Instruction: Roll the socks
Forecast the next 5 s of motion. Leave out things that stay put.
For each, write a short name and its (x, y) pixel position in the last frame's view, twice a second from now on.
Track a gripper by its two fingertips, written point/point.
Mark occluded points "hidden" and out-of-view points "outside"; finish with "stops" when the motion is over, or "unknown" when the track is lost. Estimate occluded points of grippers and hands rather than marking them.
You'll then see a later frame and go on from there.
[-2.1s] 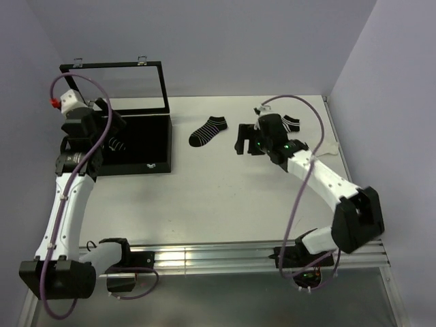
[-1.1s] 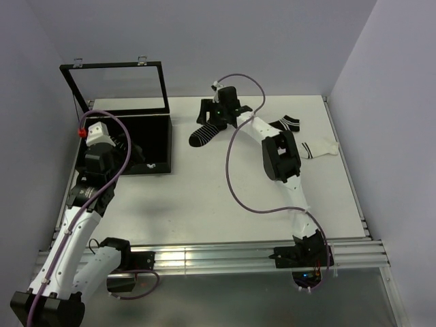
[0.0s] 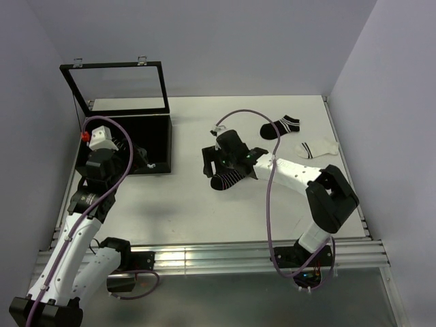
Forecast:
black sock with thin white stripes: (229, 177) (224, 181) (225, 165) (223, 161) (221, 161) (218, 161) (213, 164) (213, 164) (221, 166) (229, 172) (235, 173)
robot's left gripper: (122, 159)/(144, 150) (122, 159)/(144, 150) (122, 159)/(144, 150) (122, 160)/(144, 151) (123, 160)/(145, 151) (123, 160)/(145, 151) (123, 160)/(145, 151) (122, 160)/(144, 151) (124, 160)/(146, 151) (131, 160)/(152, 152) (142, 162)/(163, 155)
robot's right gripper: (205, 172)/(221, 167) (204, 194)/(218, 187) (189, 168)/(204, 164) (217, 143)/(232, 142) (234, 167)/(249, 166) (218, 178)/(232, 177) (196, 176)/(210, 170) (205, 152)/(219, 148) (218, 157)/(232, 156) (233, 163)/(249, 165) (220, 183)/(232, 176)

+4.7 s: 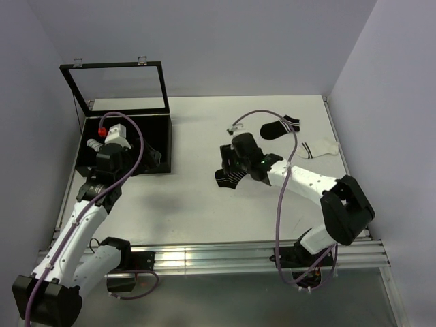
black sock with thin white stripes: (233, 174) (235, 172) (235, 172) (234, 172) hidden (219, 179) (220, 180) (220, 182) (216, 183) (218, 183) (221, 181)
robot's left gripper: (139, 161)/(159, 154) (143, 161)/(163, 155) (143, 162)/(164, 155) (143, 162)/(164, 155) (142, 161)/(163, 154) (142, 161)/(163, 154) (142, 161)/(163, 154) (153, 166)/(172, 158) (172, 182)/(189, 172) (163, 176)/(181, 166) (160, 176)/(178, 166)
robot's right gripper: (223, 166)/(236, 162) (222, 187)/(233, 179) (220, 187)/(230, 179) (217, 188)/(224, 182) (199, 195)/(204, 188) (203, 201)/(209, 192) (206, 199)/(210, 193) (205, 195)/(206, 194) (201, 195)/(206, 192) (202, 198)/(207, 192) (206, 199)/(210, 193)

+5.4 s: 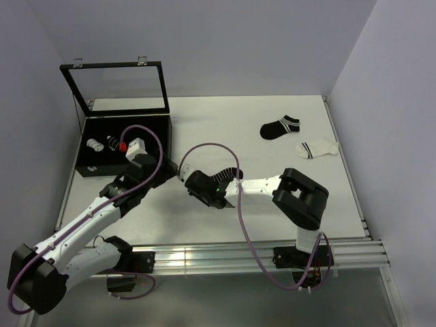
robot's left gripper: (158, 176)/(176, 165) (158, 176)/(176, 166) (160, 176)/(178, 165) (167, 176)/(184, 165) (181, 191)/(196, 182) (194, 190)/(204, 182) (198, 186)/(206, 179) (200, 185)/(207, 178) (202, 181)/(208, 174) (198, 183)/(205, 175) (194, 185)/(201, 179)

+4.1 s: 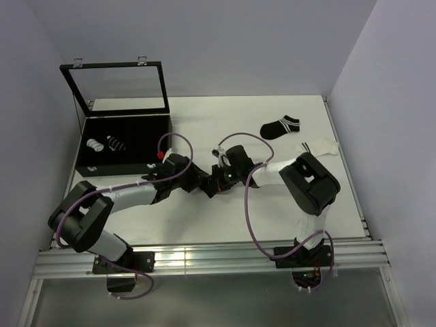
robot's left gripper: (202, 182)/(208, 175) (195, 179)/(203, 171) (195, 187)/(201, 182) (200, 184)/(205, 180) (201, 186)/(206, 182) (202, 185)/(209, 179) (188, 183)/(198, 176) (196, 186)/(206, 179) (200, 187)/(202, 185) (200, 188)/(200, 188) (200, 188)/(200, 188)

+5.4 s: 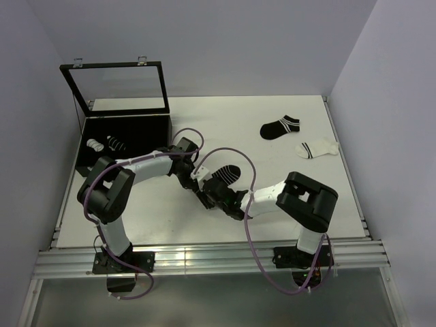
robot's left gripper: (200, 188)/(201, 188) (198, 188)/(200, 187) (189, 183)/(198, 175) (190, 191)/(198, 184) (195, 194)/(201, 189) (200, 189)/(205, 186) (204, 187)/(205, 186) (203, 188)/(204, 187) (202, 188)/(203, 188) (201, 190)/(202, 189) (196, 194)/(199, 192)
robot's right gripper: (200, 196)/(206, 190) (202, 191)/(202, 191) (206, 191)/(206, 191) (207, 192)/(207, 192) (208, 192)/(208, 192) (208, 192)/(208, 192) (211, 187)/(215, 187) (208, 190)/(212, 188) (206, 198)/(211, 194) (204, 196)/(208, 192) (207, 193)/(207, 193)

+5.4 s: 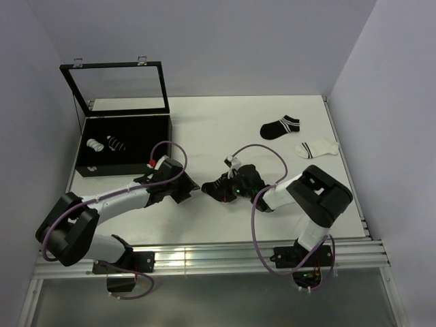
robot's left gripper: (190, 195)/(199, 187) (196, 195)/(205, 188) (203, 190)/(208, 186) (208, 189)/(208, 189) (204, 192)/(204, 192) (204, 192)/(204, 192) (204, 192)/(204, 192) (201, 191)/(202, 190) (194, 187)/(202, 182) (195, 190)/(204, 186) (200, 187)/(204, 185)
robot's right gripper: (212, 194)/(212, 194) (214, 193)/(214, 193) (214, 193)/(214, 193) (215, 191)/(217, 191) (209, 191)/(214, 188) (204, 200)/(209, 195) (204, 199)/(207, 196) (206, 195)/(206, 195) stops

